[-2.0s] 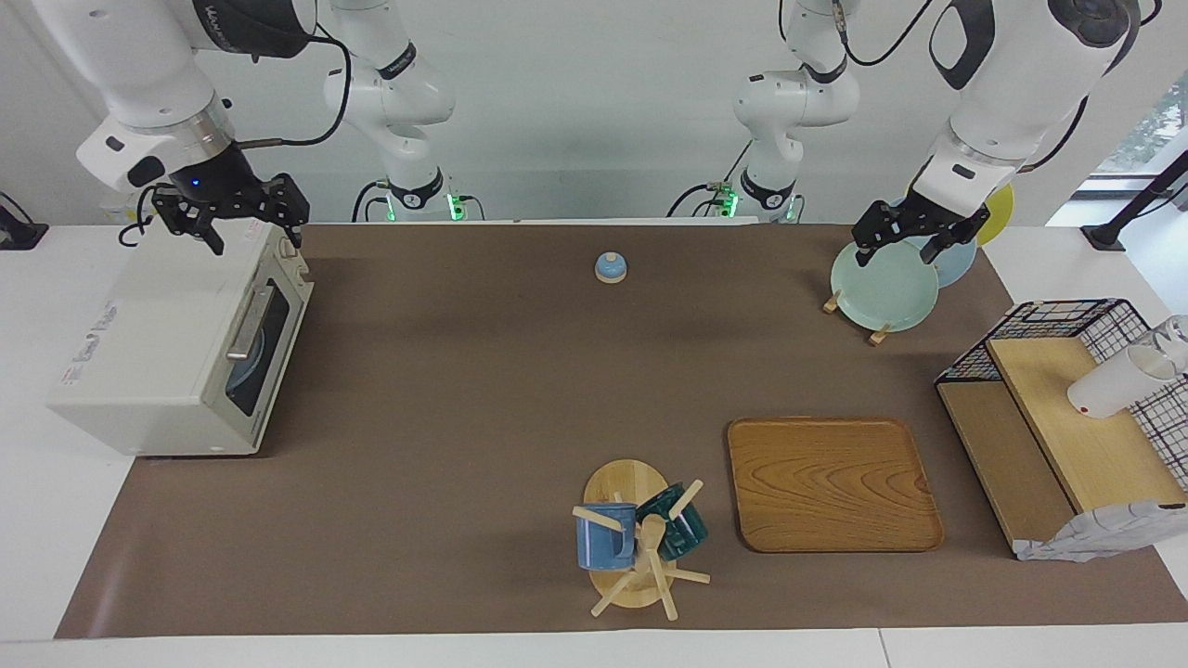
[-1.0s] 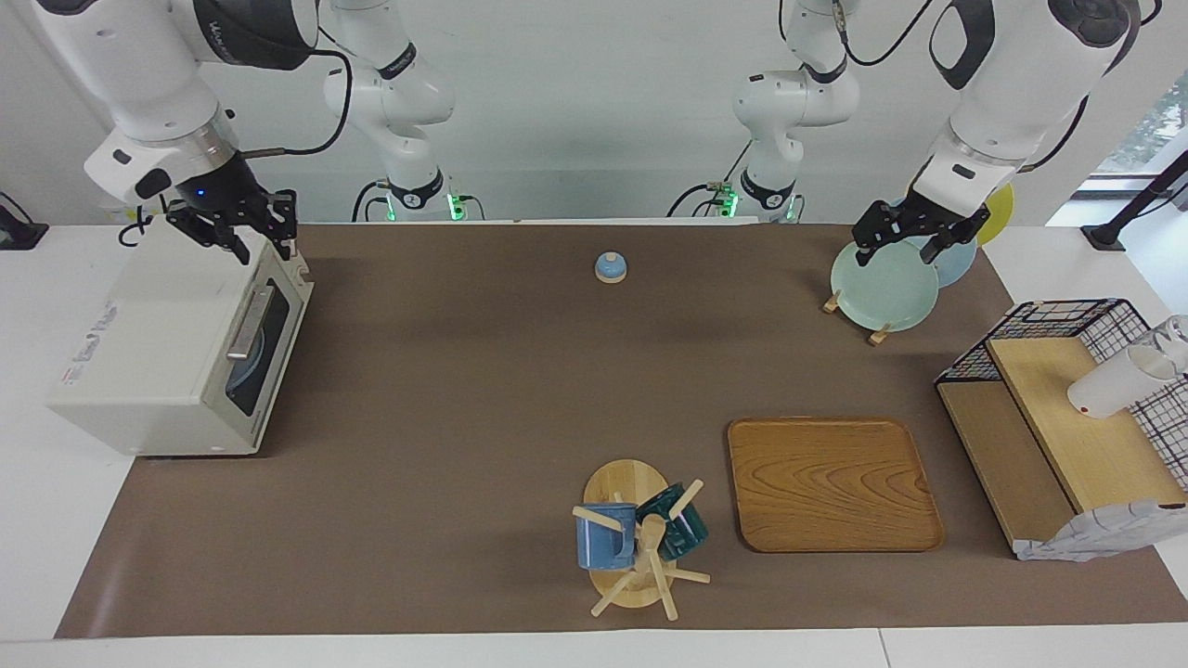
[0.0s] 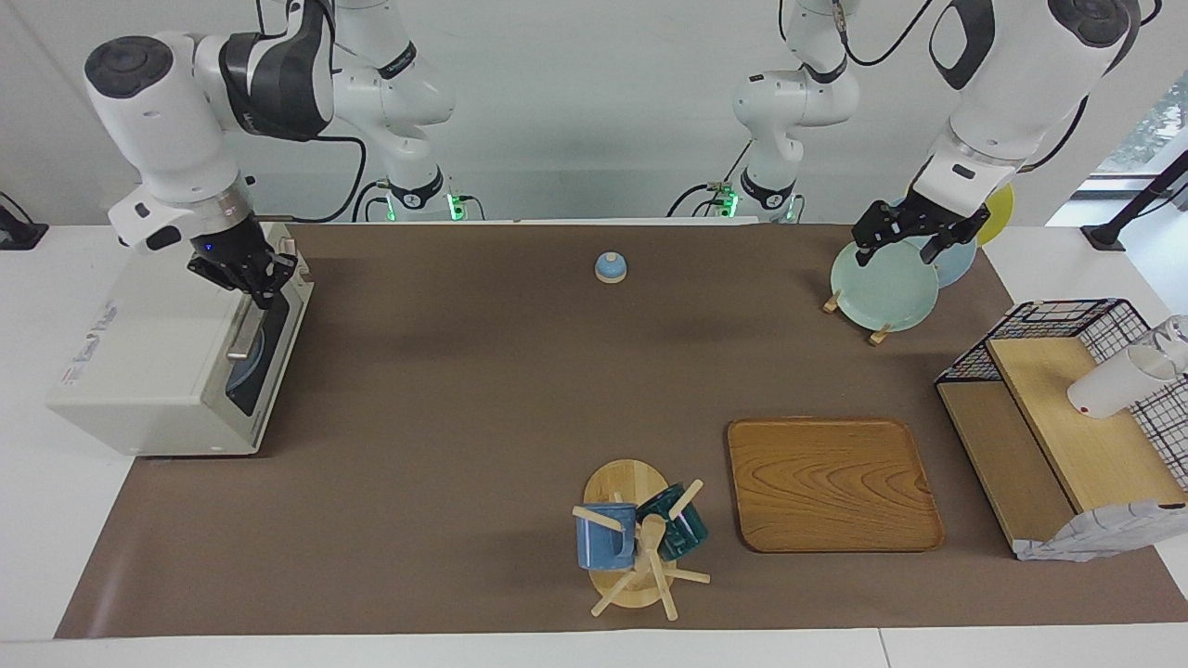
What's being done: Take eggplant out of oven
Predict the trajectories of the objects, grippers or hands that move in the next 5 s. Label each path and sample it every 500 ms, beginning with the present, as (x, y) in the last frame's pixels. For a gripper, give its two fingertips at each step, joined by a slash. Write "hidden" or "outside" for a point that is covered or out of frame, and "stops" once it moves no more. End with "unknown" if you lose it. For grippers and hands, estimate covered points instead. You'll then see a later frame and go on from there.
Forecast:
toaster oven door: (262, 353) (262, 353) (263, 353) (278, 356) (297, 364) (318, 374) stops
light blue plate: (258, 362) (258, 362) (258, 362) (258, 362) (258, 362) (258, 362) (258, 362) (261, 362) (263, 366) (280, 365) (456, 315)
dark purple eggplant: hidden hidden hidden hidden hidden (258, 356) (258, 356) (258, 358) (260, 364) (277, 363) (447, 314)
robot's right gripper: (261, 315)/(262, 315) (247, 323)/(248, 323) (249, 322)/(250, 322) (311, 343)/(312, 343) (361, 382)/(362, 382) (377, 392)/(377, 392) (343, 366)/(365, 367) (298, 356)/(319, 358) (310, 363)/(323, 364) (358, 347)/(360, 347) (517, 302)/(519, 302)

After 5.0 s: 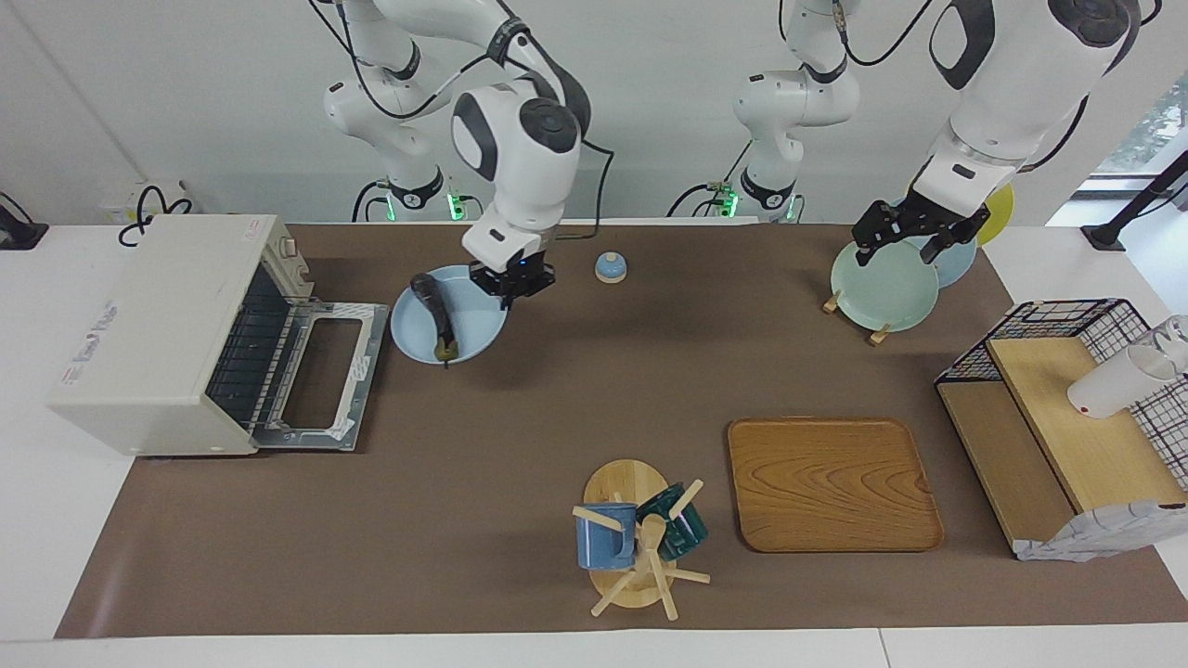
toaster oven door: (323, 377) (323, 377) (323, 377) (323, 377) (323, 377) (323, 377) (323, 377) (323, 377) (321, 375) (307, 368) (268, 354)
light blue plate: (447, 315) (539, 307) (603, 332) (622, 344) stops
dark purple eggplant: (438, 315) (530, 305) (592, 332) (612, 343) (616, 345) (616, 345) (616, 345) (616, 345) (616, 345) (620, 345) (679, 371)
robot's left gripper: (866, 260)/(925, 258) (866, 260)/(925, 258) (866, 260)/(925, 258) (866, 260)/(925, 258) (865, 260)/(924, 258) (803, 265)/(861, 263) (664, 318)/(716, 312) (612, 349)/(657, 341) (608, 355)/(645, 348) (616, 352)/(629, 350) (673, 372)/(688, 369)
robot's right gripper: (505, 306)/(506, 306) (633, 311)/(635, 311) (650, 326)/(652, 326) (676, 332)/(679, 331) (635, 342)/(667, 339) (499, 351)/(499, 351) (411, 373)/(411, 373) (381, 376)/(381, 376) (374, 375)/(375, 375) (338, 356)/(339, 356) (247, 325)/(248, 325)

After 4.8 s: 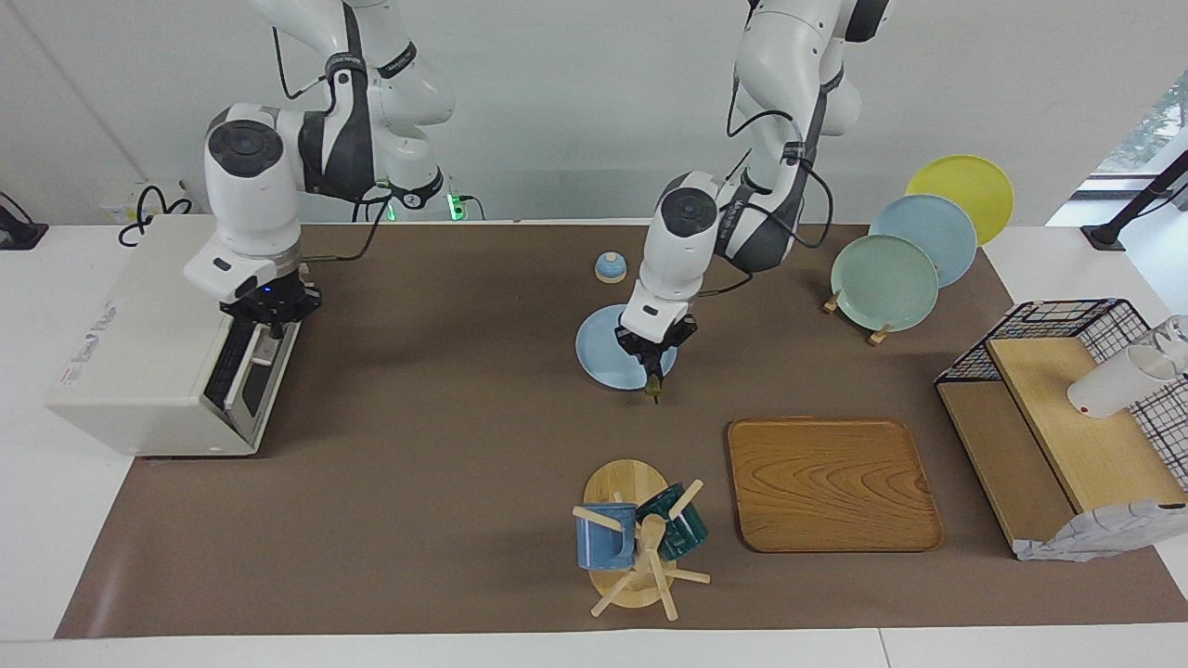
dark purple eggplant: (648, 356) (734, 397) (812, 435) (818, 444) (820, 457) (815, 472) stops
robot's left gripper: (640, 361)/(653, 358) (759, 398)/(774, 397) (810, 445)/(825, 446) (815, 454)/(830, 454) (818, 470)/(833, 472) (808, 456)/(851, 461) (855, 393)/(908, 399) (898, 286)/(960, 290) (889, 234)/(949, 235) (874, 249)/(931, 247) (881, 241)/(940, 240)
robot's right gripper: (278, 333)/(279, 333) (240, 285)/(240, 285) (270, 258)/(288, 255) (256, 248)/(325, 243) (259, 249)/(330, 244) (248, 242)/(318, 238) (246, 236)/(315, 233) (237, 236)/(306, 234) stops

